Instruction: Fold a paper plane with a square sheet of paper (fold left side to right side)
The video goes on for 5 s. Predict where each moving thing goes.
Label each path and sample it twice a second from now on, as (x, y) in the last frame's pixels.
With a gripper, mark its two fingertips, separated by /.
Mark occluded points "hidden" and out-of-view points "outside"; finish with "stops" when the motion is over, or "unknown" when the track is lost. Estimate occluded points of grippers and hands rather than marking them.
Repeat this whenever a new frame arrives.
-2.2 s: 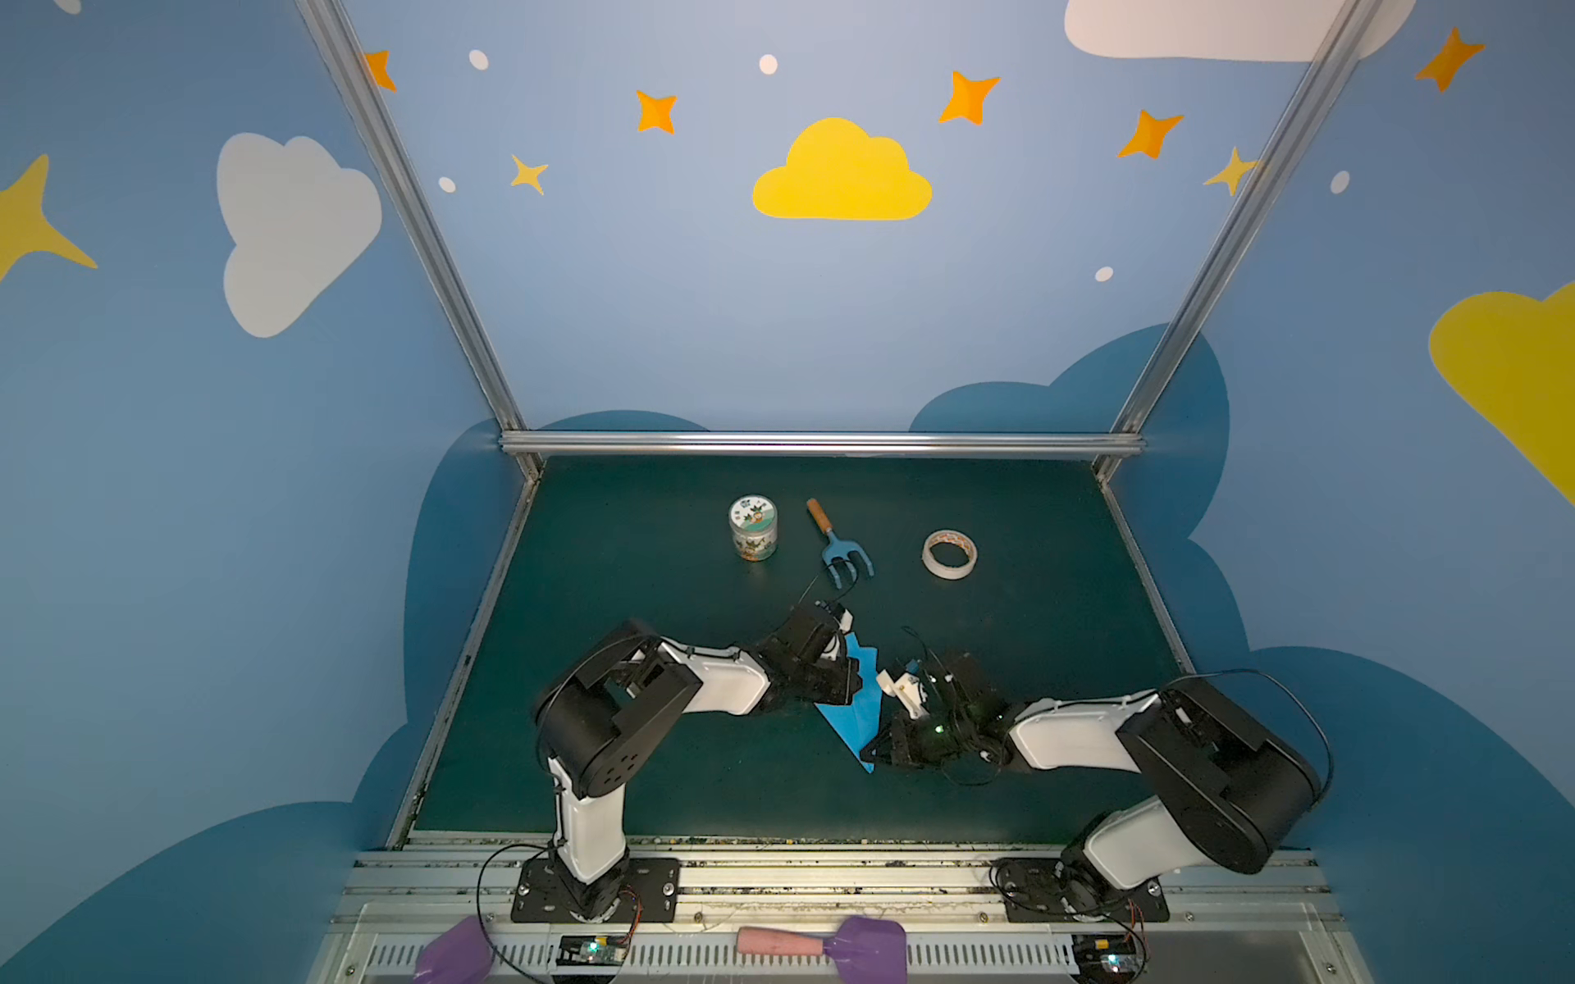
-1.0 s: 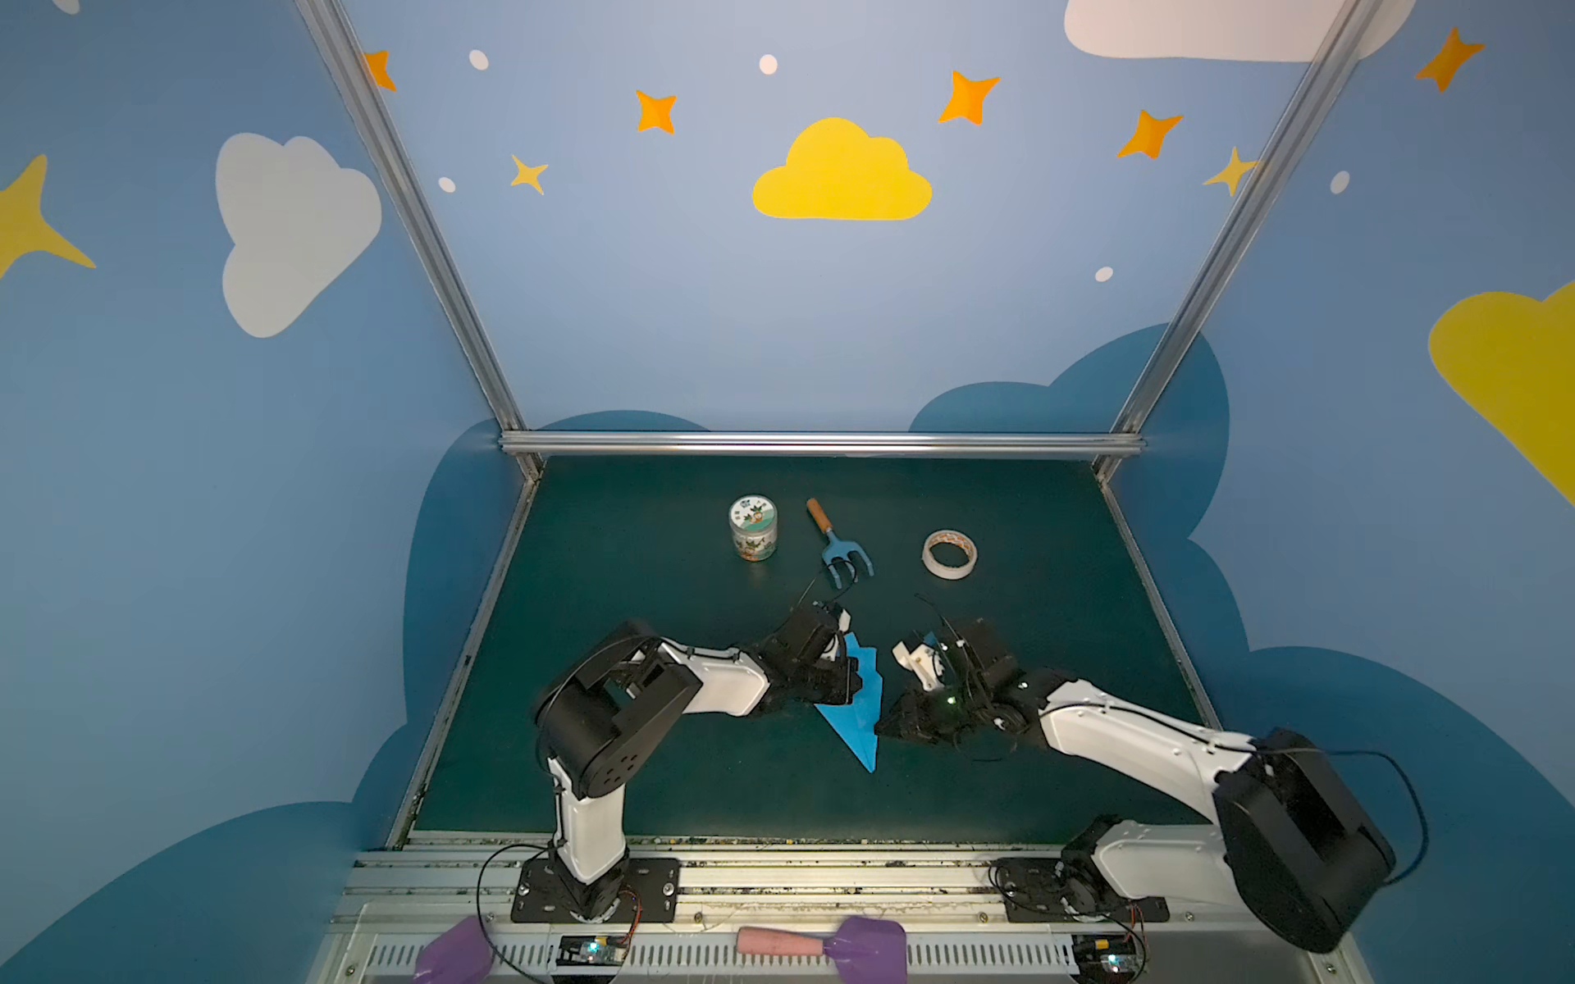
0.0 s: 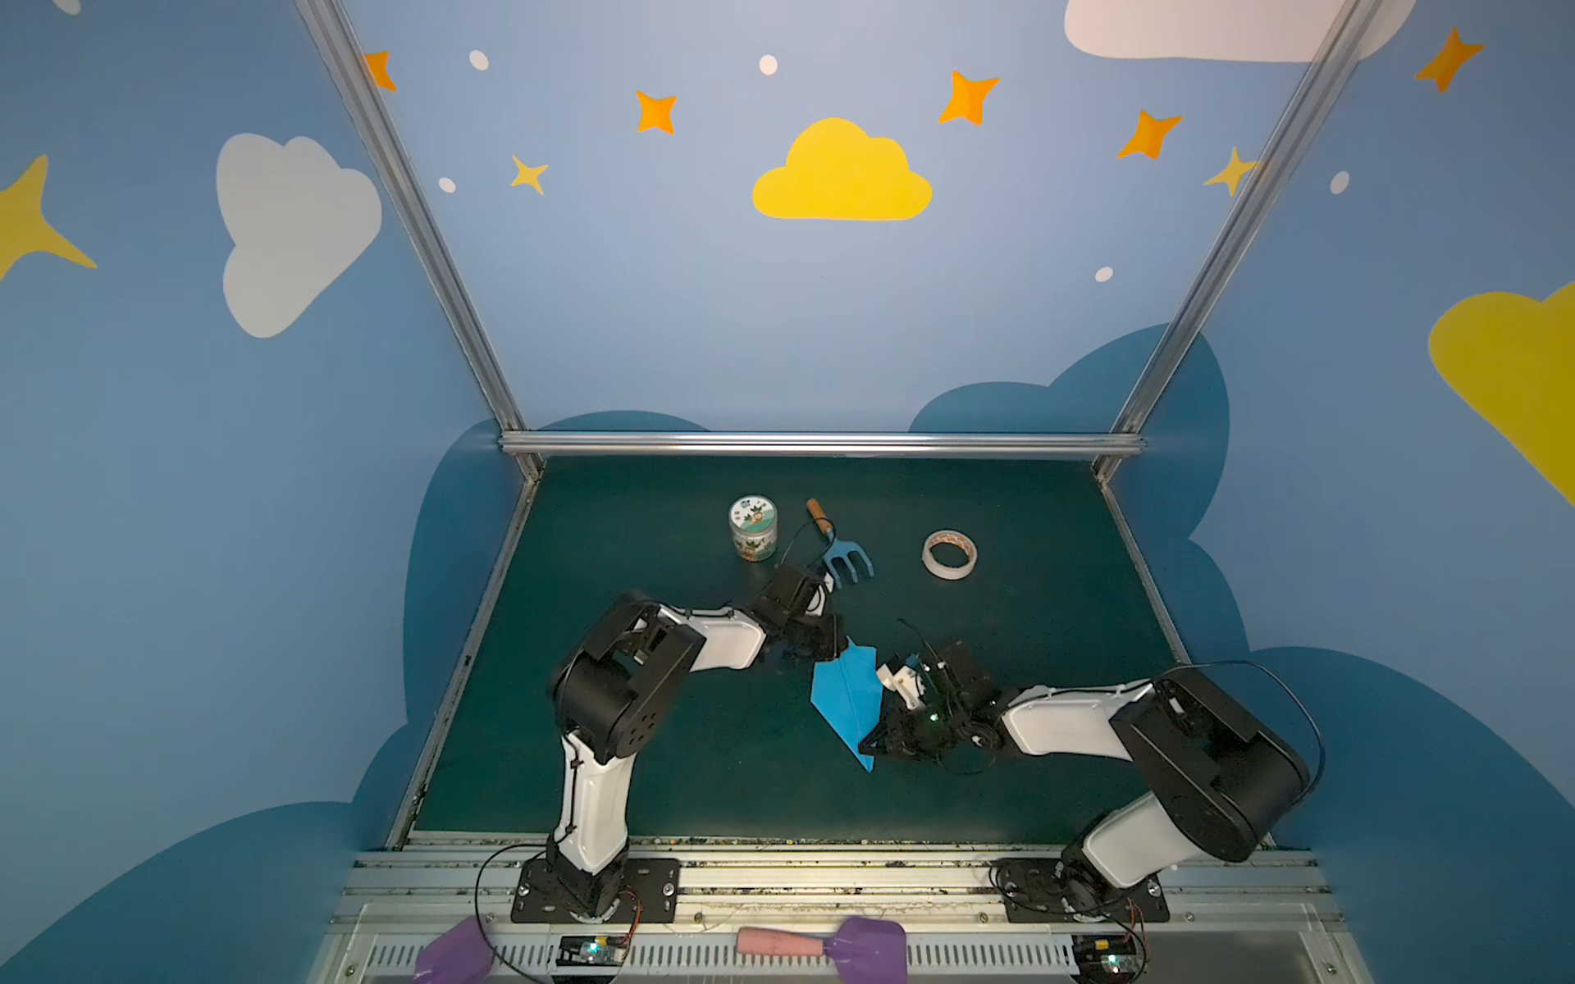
left gripper: (839, 657)/(844, 647) (810, 647)/(815, 637) (854, 699)/(859, 689) (854, 701)/(859, 691) (854, 704)/(859, 694) (854, 704)/(859, 694) (864, 726)/(869, 716) (854, 721)/(859, 711) (843, 691)/(848, 682) (828, 661)/(833, 651) (798, 649)/(803, 639)

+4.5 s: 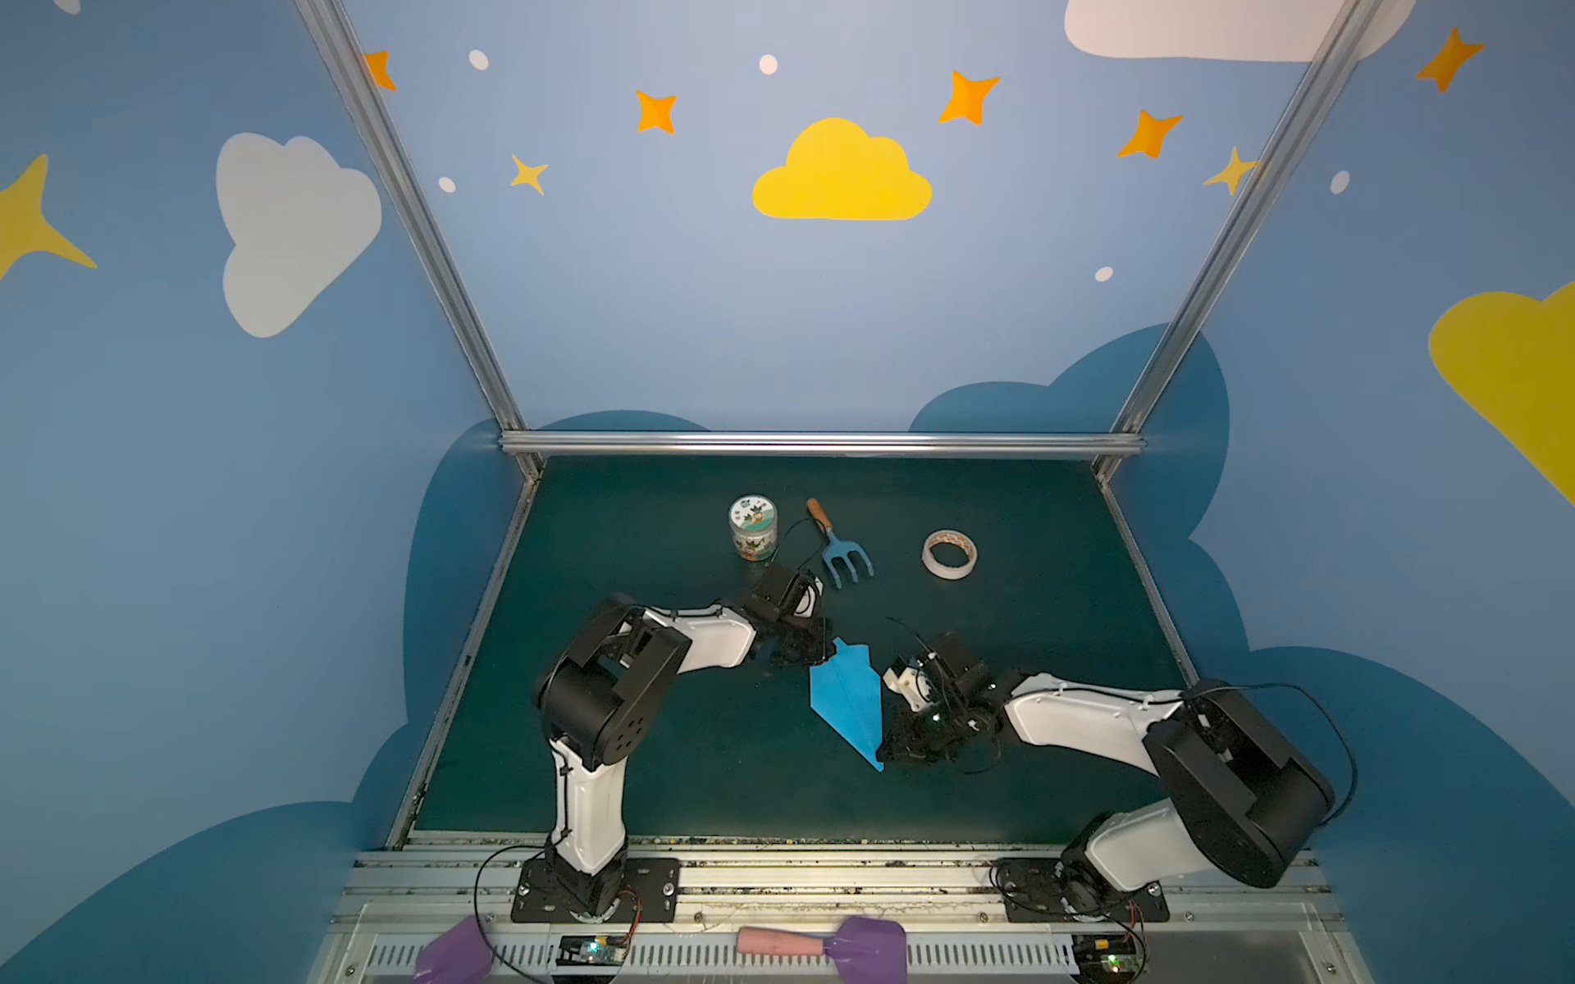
left gripper: (827, 659)/(832, 649) (796, 648)/(801, 639) (846, 685)/(853, 676) (850, 693)/(858, 683) (829, 673)/(837, 663) (800, 627)/(807, 617) (835, 662)/(842, 653) (847, 674)/(854, 664) (847, 674)/(854, 664) (847, 674)/(854, 664) (829, 640)/(836, 629)
right gripper: (879, 750)/(886, 758) (879, 750)/(886, 758) (879, 750)/(886, 758) (879, 750)/(886, 758) (879, 750)/(886, 758) (878, 750)/(886, 758) (873, 752)/(880, 758) (894, 761)/(902, 769) (892, 760)/(900, 772) (873, 749)/(882, 760) (876, 711)/(884, 721)

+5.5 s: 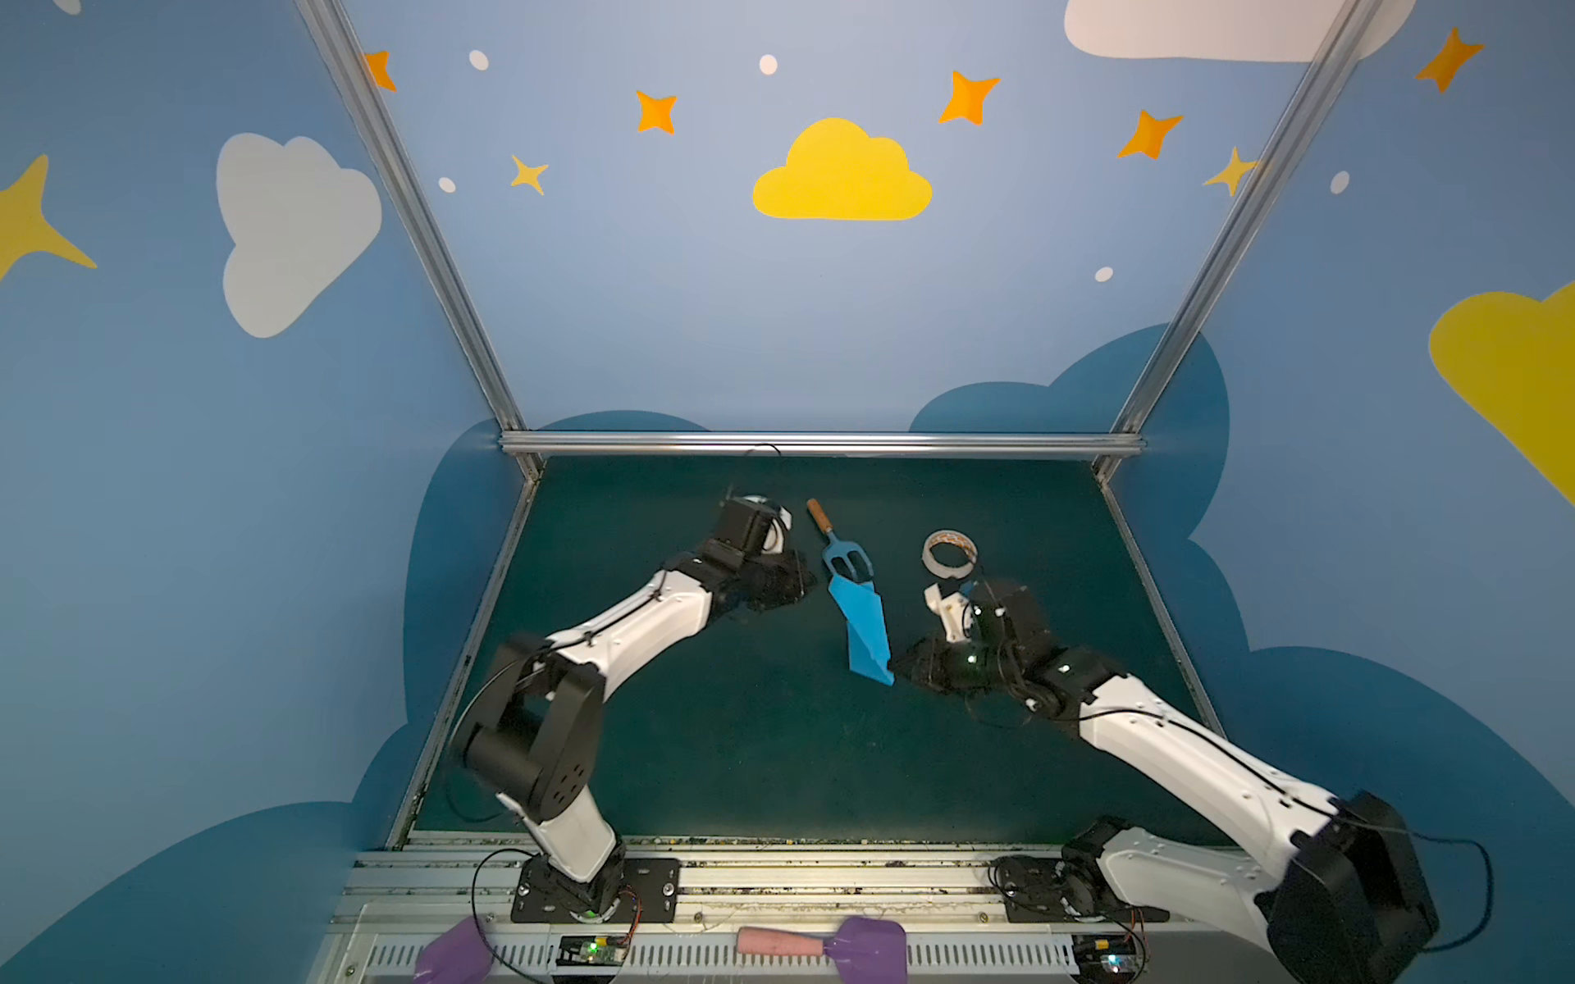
blue paper sheet: (864, 627) (865, 636) (866, 645) (866, 652) (867, 651) (868, 650) (885, 637) (946, 607) (930, 681) stops
left gripper: (805, 593)/(812, 581) (829, 603)/(837, 591) (854, 612)/(861, 602) (872, 621)/(879, 611) (863, 626)/(870, 616) (854, 631)/(861, 621) (826, 621)/(834, 611) (741, 571)/(748, 559) (727, 587)/(734, 575) (779, 618)/(786, 606) (918, 696)/(925, 686)
right gripper: (888, 664)/(896, 674) (905, 675)/(915, 691) (922, 685)/(934, 707) (934, 693)/(948, 719) (926, 688)/(940, 708) (919, 683)/(932, 697) (926, 668)/(937, 678) (942, 636)/(947, 648) (806, 681)/(814, 694) (879, 690)/(892, 705) (970, 681)/(997, 711)

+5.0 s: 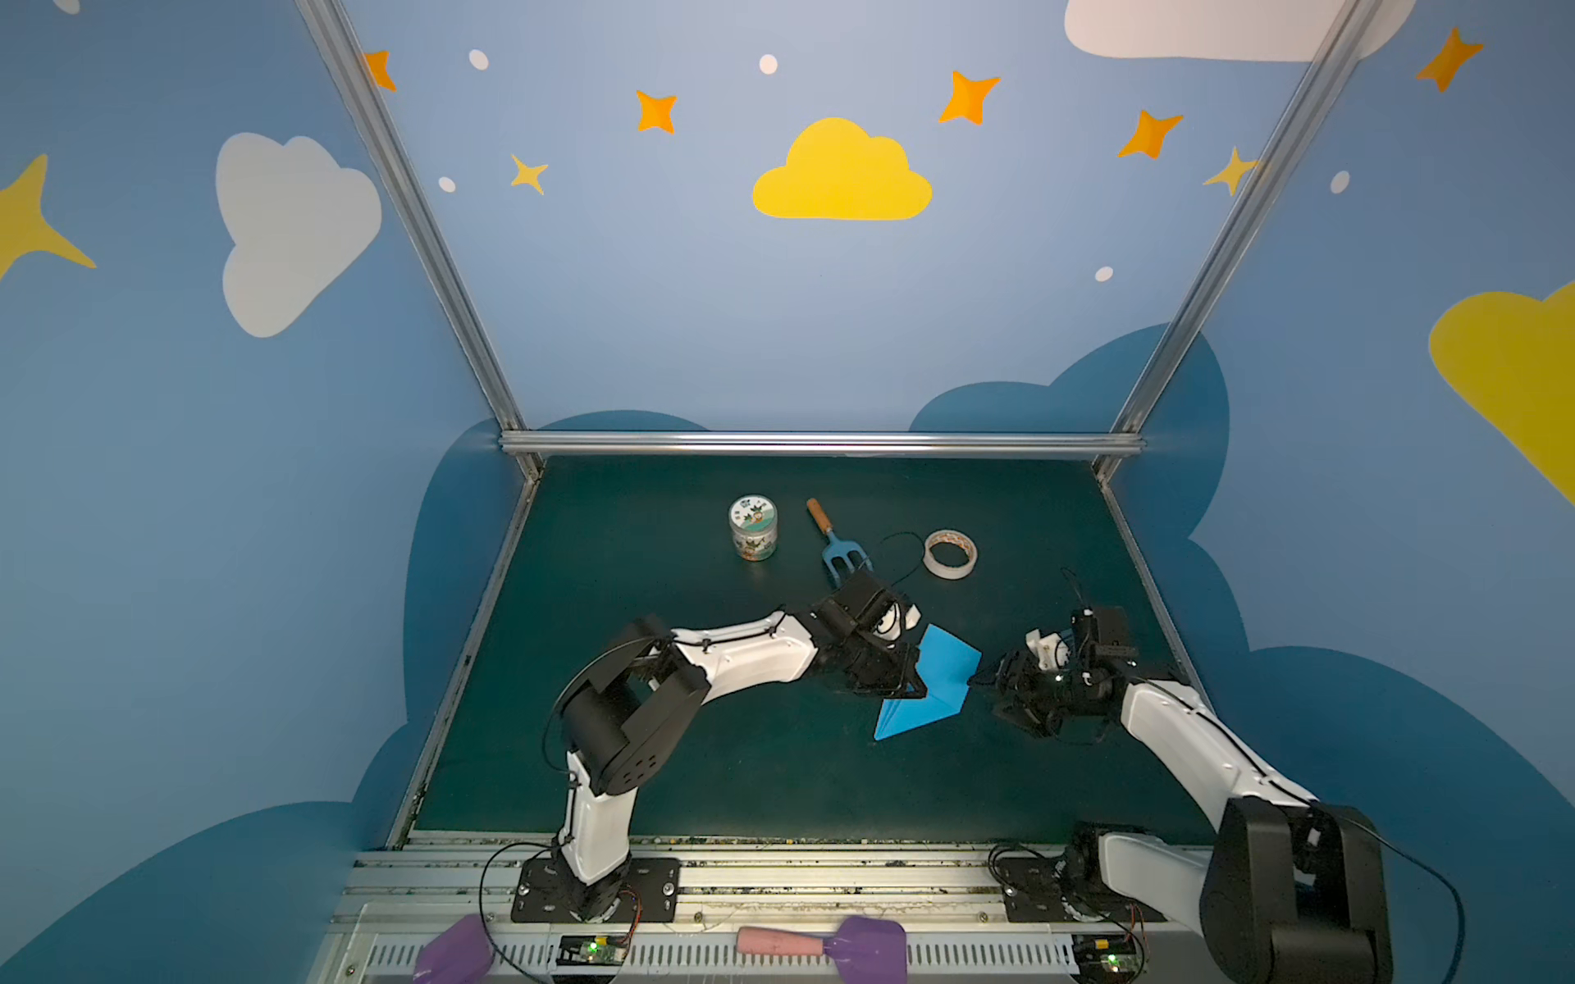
blue paper sheet: (930, 681) (930, 681) (923, 679) (923, 679) (908, 681) (896, 688) (887, 691) (886, 691) (880, 695) (867, 694) (859, 694)
left gripper: (918, 696)/(925, 686) (913, 689)/(920, 681) (898, 694)/(906, 686) (898, 694)/(906, 686) (881, 681)/(886, 672) (892, 720)/(900, 700) (903, 730)/(911, 707) (912, 724)/(919, 704) (907, 725)/(915, 704) (863, 744)/(872, 722) (836, 750)/(846, 730)
right gripper: (970, 681)/(997, 711) (957, 686)/(982, 716) (948, 684)/(965, 708) (942, 691)/(957, 704) (938, 696)/(950, 704) (931, 703)/(941, 716) (926, 706)/(936, 721) (923, 704)/(935, 721) (919, 698)/(931, 713) (918, 698)/(930, 711) (911, 708)/(923, 720)

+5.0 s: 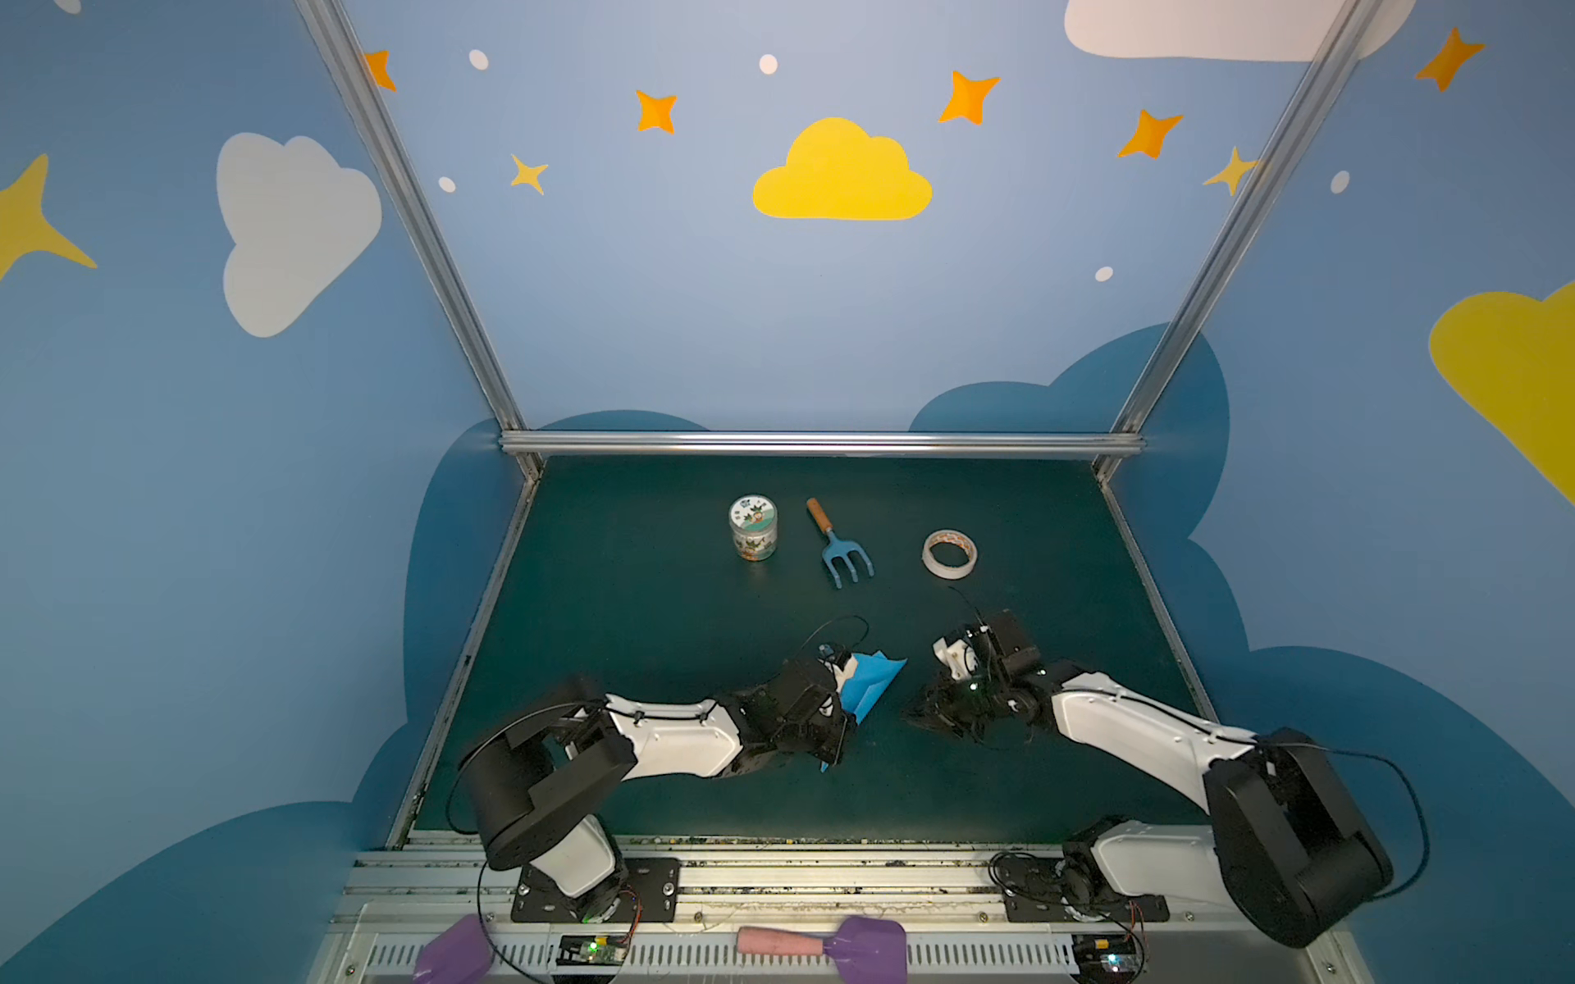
blue paper sheet: (859, 694) (847, 694) (837, 692) (828, 691) stops
left gripper: (834, 750)/(844, 731) (827, 745)/(837, 726) (823, 741)/(832, 723) (818, 736)/(828, 719) (817, 727)/(827, 712) (817, 726)/(827, 711) (816, 726)/(826, 712) (814, 724)/(823, 708) (812, 713)/(819, 695) (815, 742)/(822, 721) (828, 738)/(833, 723)
right gripper: (911, 708)/(923, 721) (866, 696)/(881, 701) (851, 691)/(864, 697) (841, 681)/(853, 689) (850, 692)/(860, 699) (837, 687)/(849, 693) (828, 687)/(840, 692) stops

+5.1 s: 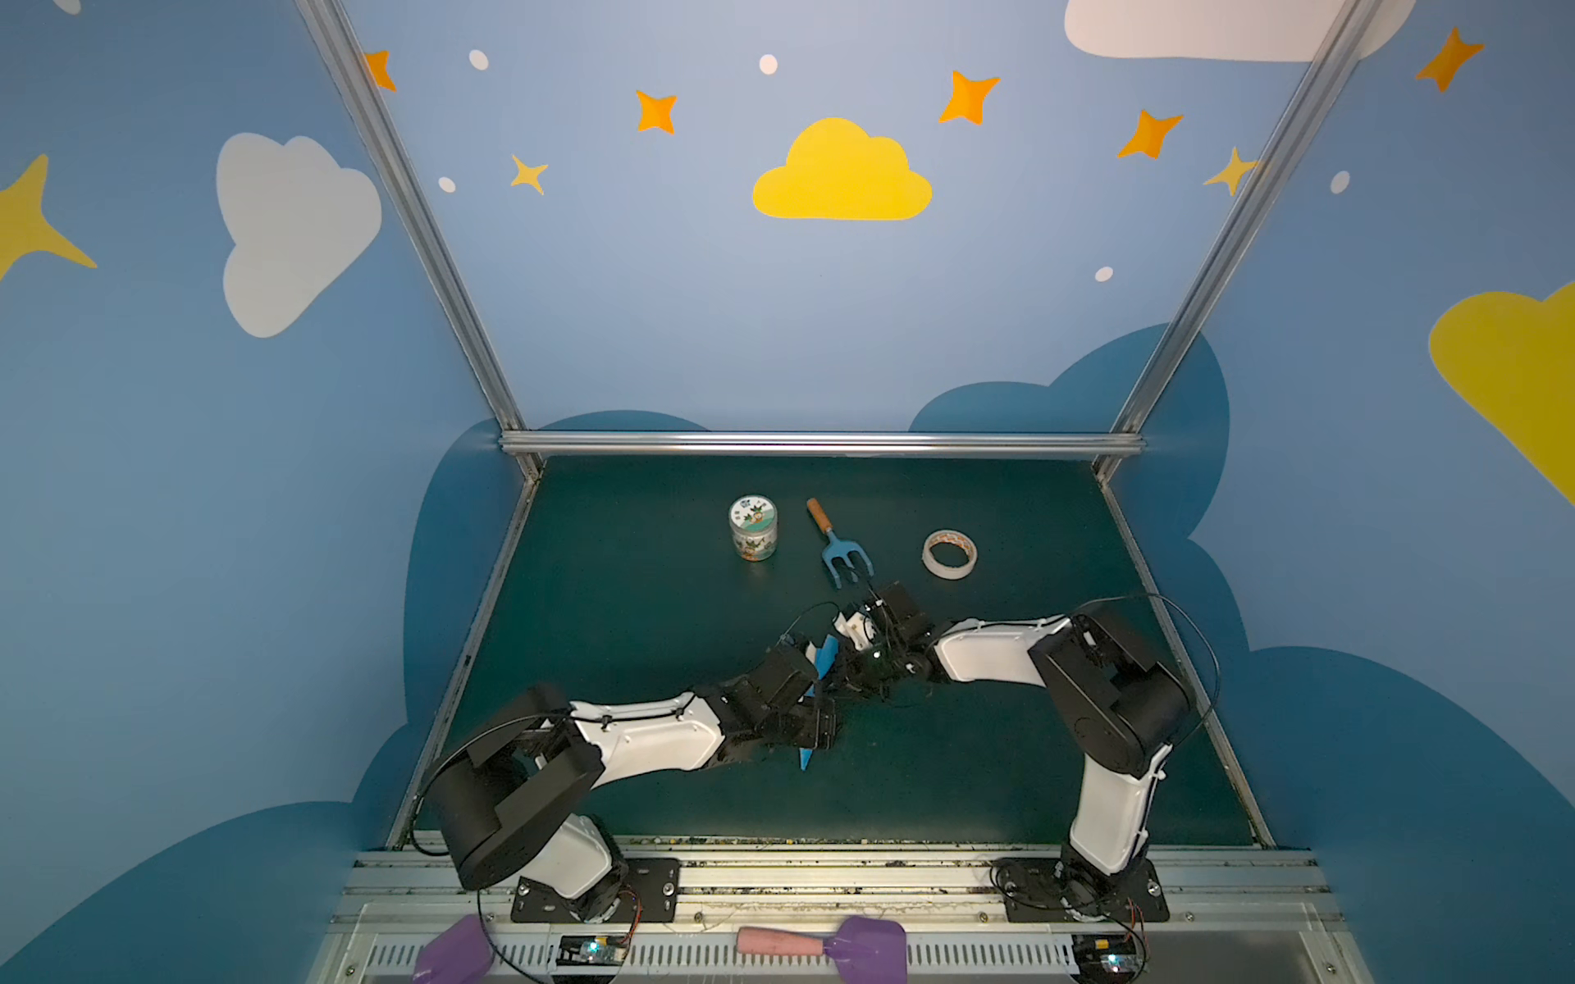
left gripper: (829, 738)/(834, 723) (819, 736)/(827, 721) (816, 736)/(824, 721) (813, 736)/(820, 721) (812, 737)/(819, 722) (812, 740)/(819, 725) (801, 753)/(808, 739) stops

